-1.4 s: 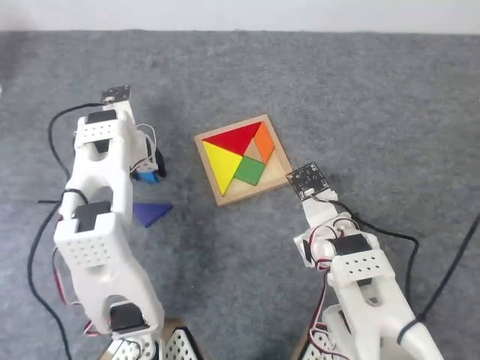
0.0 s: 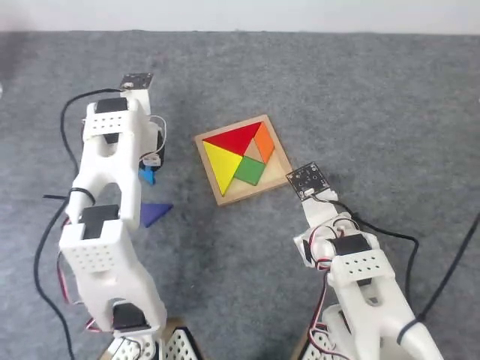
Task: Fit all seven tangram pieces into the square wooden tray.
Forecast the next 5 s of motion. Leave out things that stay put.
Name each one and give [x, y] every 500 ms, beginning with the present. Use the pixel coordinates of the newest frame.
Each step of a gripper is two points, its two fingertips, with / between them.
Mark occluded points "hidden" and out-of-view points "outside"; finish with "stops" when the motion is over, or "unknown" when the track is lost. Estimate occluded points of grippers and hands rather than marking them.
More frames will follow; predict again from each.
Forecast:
small blue triangle: [147, 174] [147, 174] [148, 173] [148, 174] [148, 177] [150, 177] [153, 178] [153, 176] [165, 171] [227, 193] [229, 188]
left gripper: [139, 171]/[155, 171] [138, 171]/[156, 172] [137, 171]/[157, 173] [135, 173]/[157, 177] [133, 178]/[156, 182] [138, 179]/[163, 183] [143, 179]/[166, 183] [144, 177]/[163, 181] [158, 171]/[175, 176] [225, 186]/[233, 199] [226, 180]/[235, 194]

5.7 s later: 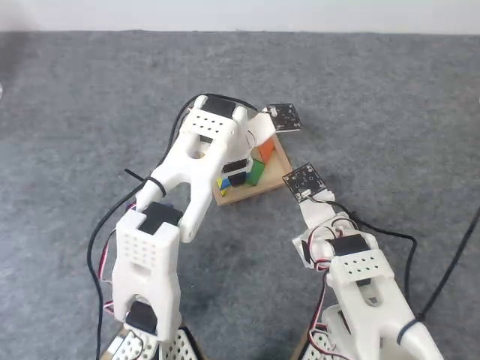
purple triangle: [150, 212] hidden hidden hidden hidden hidden [150, 212] [156, 217] [166, 224] [176, 232] [186, 238]
left gripper: [229, 173]/[237, 186] [217, 153]/[223, 162] [216, 155]/[222, 162] [217, 164]/[224, 171] [220, 167]/[227, 175] [197, 180]/[213, 183] [154, 202]/[187, 199] [144, 213]/[180, 211] [155, 218]/[185, 221] [167, 222]/[190, 231] [182, 220]/[198, 230]

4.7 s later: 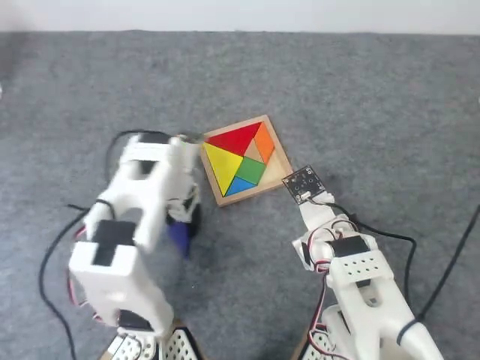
purple triangle: [180, 235] [190, 241] [193, 243] [193, 243] [204, 243] [220, 242] [237, 241] [244, 240] [243, 240] [243, 239] hidden
left gripper: [171, 223]/[192, 235] [190, 218]/[202, 227] [185, 231]/[195, 240] [183, 240]/[197, 260] [197, 236]/[211, 263] [215, 233]/[224, 259] [232, 231]/[236, 254] [198, 226]/[203, 242] [130, 220]/[139, 225] [76, 227]/[87, 223] [79, 232]/[91, 228]
right gripper: [311, 236]/[327, 228] [311, 236]/[327, 228] [311, 236]/[327, 228] [311, 236]/[327, 228] [311, 235]/[328, 228] [312, 235]/[329, 228] [313, 235]/[330, 227] [301, 232]/[318, 222] [281, 228]/[297, 213] [253, 229]/[263, 207] [246, 254]/[245, 226]

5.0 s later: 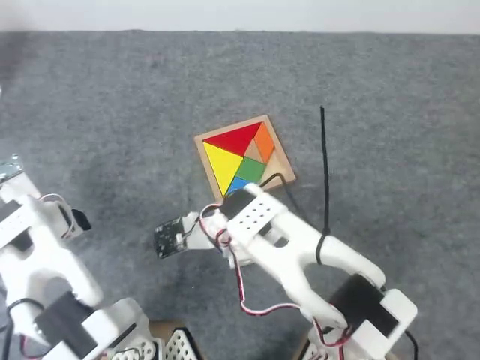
purple triangle: hidden hidden [241, 253] [253, 218] [272, 187] [270, 181] [255, 180] [250, 177] [247, 175] stops
right gripper: [246, 254]/[245, 226] [246, 251]/[242, 227] [247, 257]/[242, 237] [257, 225]/[258, 208] [279, 193]/[277, 176] [281, 186]/[274, 169] [267, 185]/[258, 169] [262, 176]/[253, 162] [256, 167]/[250, 154] [240, 164]/[241, 152] [227, 167]/[237, 161]

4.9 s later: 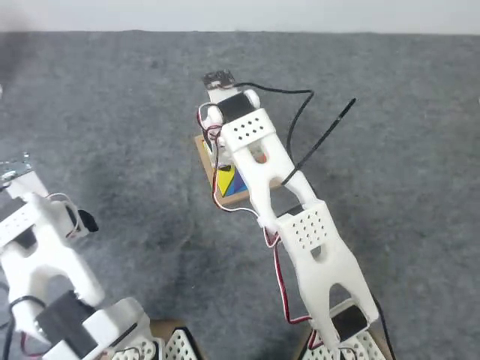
purple triangle: [242, 178] [255, 173] [268, 168] [272, 167] [271, 168] [272, 168] [271, 169] [271, 169] [271, 169] [270, 170] [276, 167]
right gripper: [224, 168]/[235, 162] [237, 164]/[248, 159] [250, 159]/[260, 157] [256, 155]/[266, 154] [257, 151]/[267, 150] [261, 153]/[270, 152] [256, 155]/[265, 154] [259, 142]/[268, 141] [249, 159]/[258, 157] [250, 164]/[259, 162] [258, 156]/[268, 155]

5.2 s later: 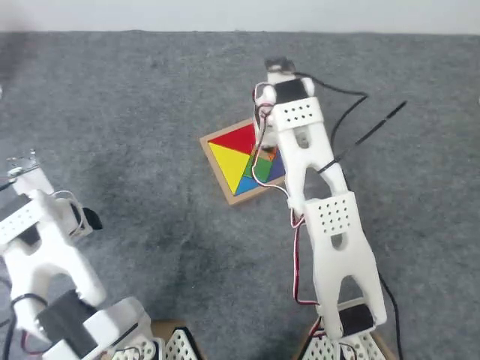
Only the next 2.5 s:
left gripper: [86, 232]/[101, 228] [111, 222]/[130, 219] [135, 213]/[159, 210] [146, 215]/[173, 213] [149, 223]/[175, 224] [151, 229]/[177, 230]
right gripper: [265, 151]/[275, 149] [300, 177]/[311, 175] [334, 203]/[348, 200] [361, 229]/[376, 228] [384, 254]/[398, 256] [398, 268]/[412, 273]

